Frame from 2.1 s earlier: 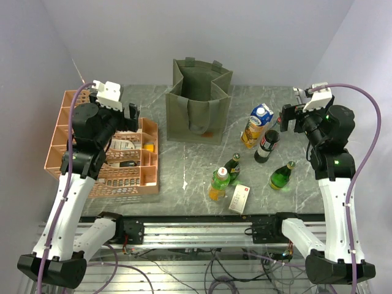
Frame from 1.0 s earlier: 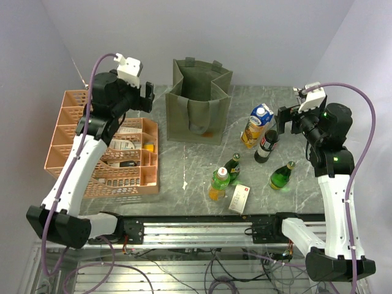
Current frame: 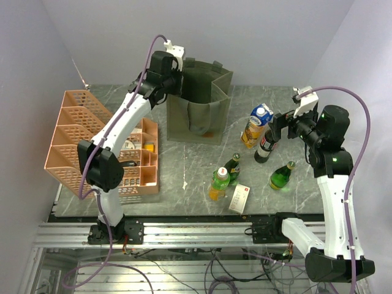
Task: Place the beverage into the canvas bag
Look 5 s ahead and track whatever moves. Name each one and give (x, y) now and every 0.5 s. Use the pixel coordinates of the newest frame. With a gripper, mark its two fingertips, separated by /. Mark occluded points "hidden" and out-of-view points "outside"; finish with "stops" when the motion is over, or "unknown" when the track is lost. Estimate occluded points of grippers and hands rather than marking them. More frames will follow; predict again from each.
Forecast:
olive green canvas bag: (198, 104) (197, 110) (195, 115) stops
pineapple juice carton: (257, 126) (257, 126) (257, 126) (257, 126) (257, 126) (257, 123) (256, 115) (256, 96) (240, 76) (209, 81) (208, 97)
robot's left gripper: (181, 85)/(183, 86) (180, 101)/(180, 101) (182, 113)/(183, 113) (173, 107)/(184, 109) (167, 104)/(183, 106) (163, 98)/(181, 100) (163, 97)/(181, 99) (167, 103)/(179, 105) (169, 102)/(180, 105) (164, 103)/(178, 106) (164, 101)/(177, 104)
robot's right gripper: (269, 122)/(294, 111) (268, 124)/(292, 113) (266, 110)/(288, 99) (257, 114)/(276, 104) (253, 119)/(269, 110) (253, 118)/(264, 112) (253, 111)/(264, 106) (263, 84)/(276, 78) (250, 56)/(263, 48) (208, 66)/(217, 58) (208, 81)/(218, 74)

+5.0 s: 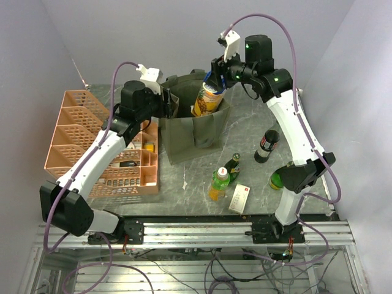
pineapple juice carton: (208, 97) (210, 100) (213, 105) (206, 111) (193, 116) (198, 115) (200, 116) stops
robot's left gripper: (164, 102)/(177, 104) (170, 96)/(180, 97) (173, 102)/(173, 102) (176, 107)/(176, 107) (175, 109)/(175, 109) (170, 108)/(170, 108) (172, 108)/(172, 108) stops
robot's right gripper: (207, 80)/(217, 73) (209, 82)/(220, 75) (211, 88)/(223, 81) (200, 90)/(211, 83) (181, 105)/(191, 97) (192, 96)/(202, 89) (193, 102)/(203, 96) (195, 103)/(205, 96) (195, 103)/(204, 96) (192, 100)/(206, 90) (190, 92)/(206, 79)

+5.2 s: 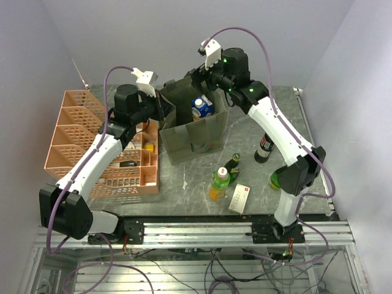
cola bottle with red cap: (269, 142) (269, 142) (269, 142) (269, 142) (269, 142) (269, 142) (269, 142) (269, 142) (269, 139) (269, 132) (260, 113)
robot's right gripper: (192, 83)/(210, 70) (219, 81)/(240, 66) (269, 102)/(293, 95) (281, 117)/(305, 112) (280, 120)/(303, 116) (275, 124)/(296, 119) (270, 124)/(284, 119) (271, 125)/(281, 122) (273, 122)/(279, 120) (274, 118)/(280, 116) (264, 89)/(270, 86)

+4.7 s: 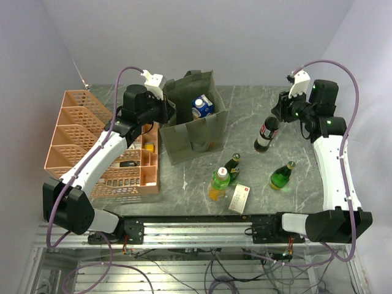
cola bottle with red cap: (269, 129) (254, 101) (234, 85) (229, 69) (215, 74) (201, 89) (203, 89) (201, 93) (200, 109) (210, 118) (211, 120)
robot's right gripper: (273, 110)/(280, 108) (259, 80)/(265, 77) (235, 59)/(242, 54) (229, 39)/(236, 34) (214, 42)/(220, 37) (193, 61)/(198, 56) (198, 62)/(204, 57) (195, 65)/(200, 60) (194, 84)/(198, 79) (209, 100)/(214, 95) (209, 104)/(214, 100)

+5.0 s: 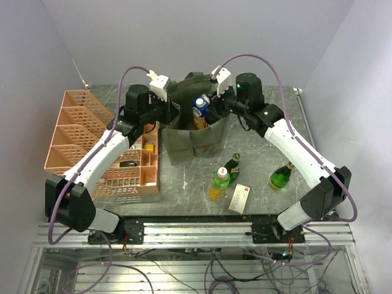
robot's right gripper: (209, 105)/(214, 101) (206, 111)/(211, 106) (207, 112)/(212, 107) (207, 112)/(211, 108) (207, 114)/(212, 107) (203, 115)/(212, 104) (204, 107)/(215, 94) (216, 112)/(227, 93) (224, 161)/(224, 142) (226, 180)/(224, 162) (222, 183)/(220, 168)

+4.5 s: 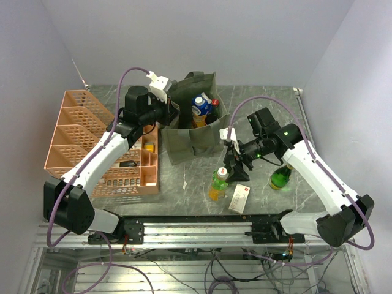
green-labelled plastic bottle of yellow drink: (219, 184) (218, 183) (218, 183) (216, 179) (205, 164) (203, 143) (202, 117) (199, 89) (197, 84) (193, 83) (191, 84)
robot's left gripper: (181, 112)/(181, 112) (180, 112)/(180, 112) (181, 112)/(181, 112) (180, 112)/(180, 112) (181, 113)/(181, 113) (182, 113)/(182, 113) (181, 114)/(181, 114) (180, 114)/(181, 114) (172, 107)/(180, 110) (171, 100)/(180, 102) (175, 105)/(178, 106)
robot's right gripper: (226, 181)/(224, 163) (222, 183)/(220, 168) (218, 175)/(217, 168) (216, 169)/(216, 162) (208, 157)/(207, 149) (205, 138)/(205, 129) (199, 107)/(201, 98) (194, 73)/(198, 63) (189, 69)/(194, 60) (184, 69)/(189, 61) (183, 69)/(188, 61)

